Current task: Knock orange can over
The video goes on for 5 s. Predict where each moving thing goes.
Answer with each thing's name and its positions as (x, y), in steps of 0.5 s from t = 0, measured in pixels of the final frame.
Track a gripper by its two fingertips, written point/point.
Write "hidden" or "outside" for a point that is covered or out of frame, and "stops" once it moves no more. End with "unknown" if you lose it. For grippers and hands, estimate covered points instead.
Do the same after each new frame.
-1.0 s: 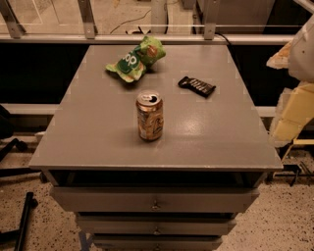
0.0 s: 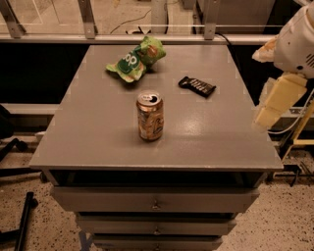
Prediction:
orange soda can: (150, 116) (150, 116) (150, 116) (150, 116) (150, 116) (150, 116) (150, 116) (150, 116) (150, 116) (146, 109) (140, 104)
robot gripper: (257, 129)/(254, 57) (229, 119)/(225, 51) (201, 108)/(196, 45) (195, 114)/(190, 54) (189, 120)/(184, 62) (182, 126)/(178, 69) (175, 130)/(172, 73) (165, 132)/(165, 77) (154, 129)/(155, 82) (145, 119)/(148, 91) (140, 114)/(142, 90)

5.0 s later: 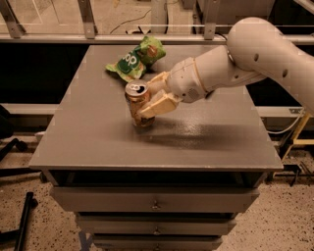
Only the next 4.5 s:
orange soda can: (140, 104) (145, 103) (151, 101) (154, 113) (154, 115) (153, 114) (152, 113) stops
robot gripper: (140, 114)/(142, 90) (147, 112)/(146, 90) (154, 109)/(150, 91) (156, 117)/(152, 100) (155, 120)/(152, 103) (154, 119)/(151, 102) (152, 119)/(150, 101) (158, 123)/(154, 99) (163, 126)/(158, 96) (177, 123)/(171, 92)

